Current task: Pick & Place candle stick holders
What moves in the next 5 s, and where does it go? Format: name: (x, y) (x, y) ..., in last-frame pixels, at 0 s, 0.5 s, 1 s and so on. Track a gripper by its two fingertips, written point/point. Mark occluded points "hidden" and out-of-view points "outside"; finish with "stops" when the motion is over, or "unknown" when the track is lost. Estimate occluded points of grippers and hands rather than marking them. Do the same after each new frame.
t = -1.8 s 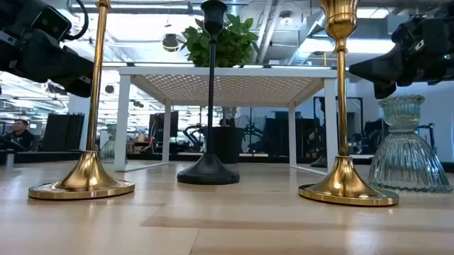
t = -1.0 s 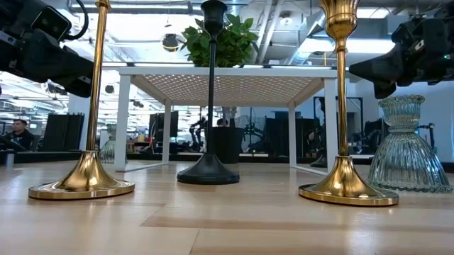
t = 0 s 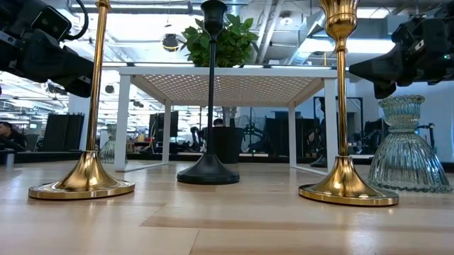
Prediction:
left gripper: (99, 69)/(96, 72) (99, 69)/(96, 72) (99, 69)/(96, 72) (99, 69)/(96, 72) (99, 69)/(96, 72) (99, 68)/(96, 70) (99, 60)/(96, 62) (99, 53)/(97, 56) (100, 51)/(98, 54) (103, 49)/(101, 52) (118, 30)/(115, 33)

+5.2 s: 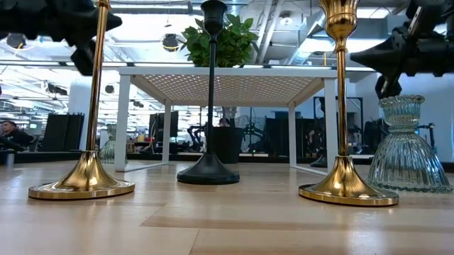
left gripper: (122, 21)/(120, 23) (129, 27)/(127, 30) (132, 33)/(130, 35) (123, 32)/(121, 35) (114, 32)/(112, 35) (109, 44)/(107, 47) (107, 62)/(105, 65) (102, 58)/(99, 60) (111, 16)/(109, 18) (121, 9)/(119, 11) (135, 58)/(132, 59)
right gripper: (350, 55)/(350, 58) (345, 48)/(346, 52) (341, 42)/(343, 46) (338, 36)/(340, 40) (335, 31)/(337, 34) (335, 30)/(336, 33) (335, 30)/(336, 33) (335, 31)/(336, 34) (335, 33)/(336, 37) stops

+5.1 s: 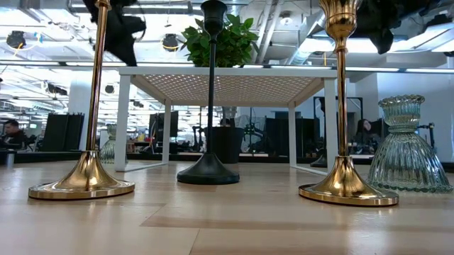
ribbed glass candle holder: (113, 145) (113, 145) (113, 145) (113, 145) (111, 145) (107, 144) (101, 144) (105, 108) (109, 72) (140, 70) (172, 68)
left gripper: (138, 69)/(135, 70) (120, 95)/(113, 97) (118, 113)/(110, 116) (124, 120)/(117, 120) (121, 126)/(112, 126) (112, 131)/(103, 132) (104, 132)/(97, 132) (107, 95)/(101, 96) (111, 59)/(105, 59) (144, 57)/(137, 58) (176, 56)/(168, 57)

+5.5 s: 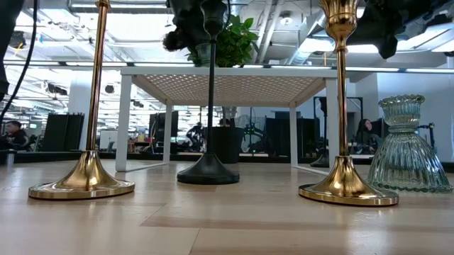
ribbed glass candle holder: (204, 67) (205, 68) (206, 69) (206, 69) (206, 69) (207, 70) (211, 72) stops
left gripper: (208, 55)/(200, 56) (212, 55)/(199, 55) (213, 39)/(199, 38) (213, 24)/(201, 23) (212, 34)/(203, 34) (209, 52)/(204, 54) (210, 60)/(206, 62) (205, 42)/(202, 44) (201, 27)/(198, 30) outside outside
right gripper: (339, 43)/(340, 46) (339, 43)/(340, 46) (339, 43)/(340, 46) (339, 43)/(340, 46) (339, 43)/(340, 46) (339, 43)/(340, 47) (339, 43)/(340, 47) (339, 43)/(340, 47) (339, 43)/(340, 46) (339, 43)/(341, 46) (345, 51)/(347, 55)

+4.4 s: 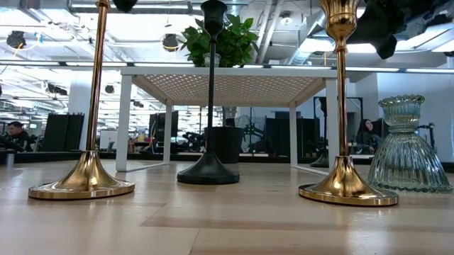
ribbed glass candle holder: (407, 146) (407, 146) (407, 146) (407, 146) (407, 146) (407, 146) (407, 146) (407, 146) (407, 146) (417, 129) (433, 101)
right gripper: (338, 40)/(339, 44) (344, 52)/(346, 56) (349, 47)/(352, 51) (345, 21)/(349, 25) outside outside (404, 55)/(416, 70) (400, 98)/(409, 101) (395, 110)/(403, 113) (405, 94)/(413, 96) (424, 64)/(433, 63)

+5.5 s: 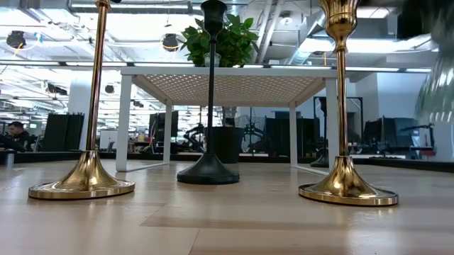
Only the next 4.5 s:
ribbed glass candle holder: (450, 72) (354, 8) (298, 30) (261, 49) (261, 63) (261, 68) stops
right gripper: (443, 34)/(453, 30) outside (300, 9)/(306, 8) (263, 30)/(270, 30) (260, 47)/(267, 48) (259, 53)/(266, 54) (258, 57)/(268, 57) (262, 35)/(272, 37) outside outside

